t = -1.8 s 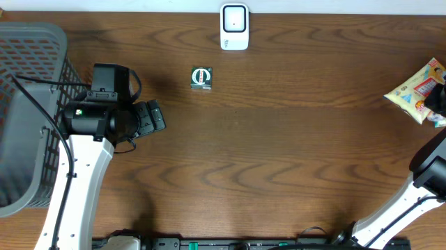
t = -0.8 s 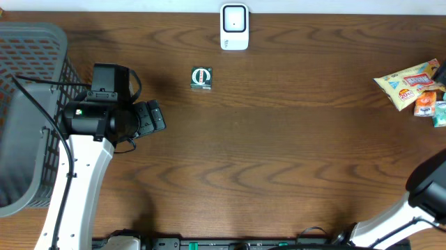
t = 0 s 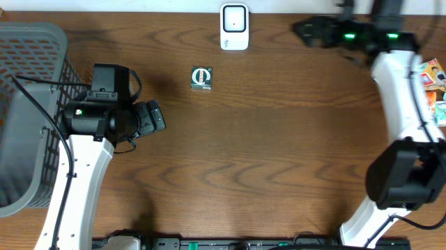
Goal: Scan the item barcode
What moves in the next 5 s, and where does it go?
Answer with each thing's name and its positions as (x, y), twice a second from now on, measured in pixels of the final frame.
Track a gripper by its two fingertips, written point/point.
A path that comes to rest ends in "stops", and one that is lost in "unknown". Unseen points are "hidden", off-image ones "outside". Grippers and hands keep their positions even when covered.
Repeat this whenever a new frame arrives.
small dark green box with round white label: (201, 78) (201, 78) (201, 78) hidden hidden hidden hidden hidden (229, 92) (242, 101) hidden
robot's right gripper: (284, 27)/(307, 24) (202, 46)/(225, 41) (186, 61)/(210, 58) (184, 70)/(212, 67) (189, 78)/(217, 75) (193, 81)/(216, 78) (201, 84)/(218, 82) (208, 85)/(223, 82) (225, 96)/(234, 94) (255, 100)/(280, 96) (249, 89)/(253, 88)

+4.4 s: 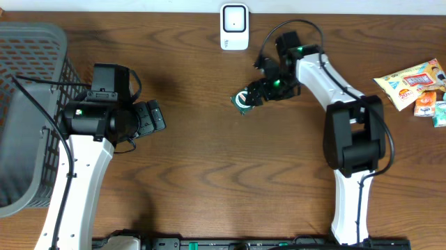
small dark green box with round white label: (242, 101) hidden hidden hidden hidden (253, 92) hidden hidden hidden (263, 90) (263, 90)
robot's right gripper: (249, 102)/(271, 98) (256, 86)/(264, 86) (231, 100)/(231, 100) (239, 112)/(239, 112) (267, 102)/(267, 102) (253, 81)/(269, 83) (234, 92)/(234, 92) (240, 101)/(240, 101) (266, 97)/(266, 97) (252, 72)/(260, 73) (248, 74)/(248, 74)

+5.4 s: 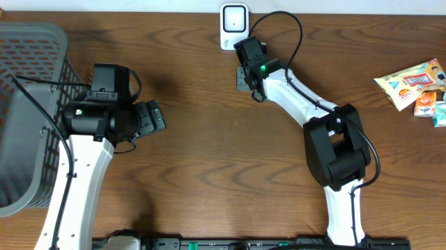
small dark green box with round white label: hidden hidden hidden (277, 94) (277, 94) (277, 94) (277, 94) (275, 93) (273, 92) (254, 83) (239, 85)
robot's right gripper: (252, 78)/(252, 78) (254, 87)/(254, 87) (266, 94)/(266, 94) (265, 79)/(287, 79) (269, 85)/(298, 75) (262, 94)/(289, 86) (266, 98)/(289, 92) (269, 98)/(287, 93) (269, 96)/(283, 93) (249, 88)/(260, 85) (237, 89)/(242, 90)

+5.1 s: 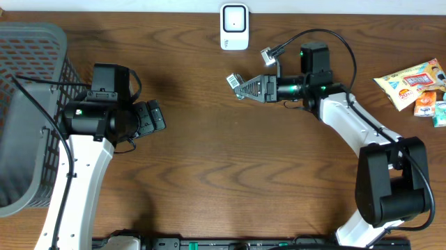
small dark green box with round white label: (237, 85) (239, 87) (240, 86) (240, 86) (242, 86) (257, 90) (280, 93) (277, 84) (261, 38) (256, 17) hidden
robot's right gripper: (237, 90)/(241, 90) (241, 91)/(242, 90) (241, 92)/(242, 88) (241, 92)/(242, 88) (241, 90)/(244, 86) (261, 101)/(275, 101) (275, 97)/(291, 96) (270, 88)/(286, 87) (256, 46)/(273, 43) (263, 21)/(278, 13) (239, 4)/outside

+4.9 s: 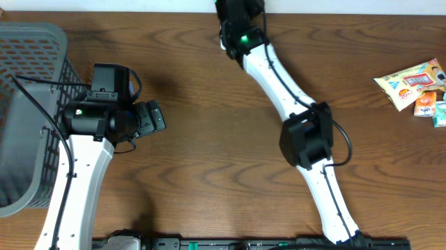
small dark green box with round white label: hidden (240, 6) (247, 8) hidden hidden hidden (420, 81) stops
robot's right gripper: outside (238, 14)/(248, 4) (244, 16)/(254, 5) (288, 5)/outside (398, 35)/(419, 36) (436, 66)/outside (412, 78)/(445, 91) (427, 47)/outside (392, 35)/(422, 48) (334, 56)/(369, 59) (334, 86)/(376, 79)

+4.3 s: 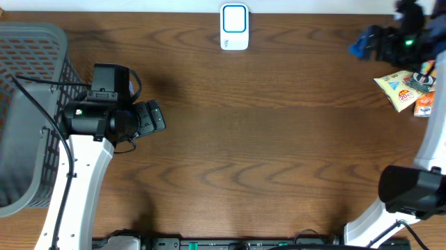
robot's right gripper: (346, 51)/(381, 58) (337, 66)/(378, 62) (328, 121)/(369, 112) (320, 146)/(358, 138) (319, 151)/(356, 143) (316, 139)/(353, 127) (301, 144)/(337, 127) (305, 143)/(343, 130) (314, 144)/(351, 138) (322, 141)/(360, 141) (322, 142)/(360, 140)

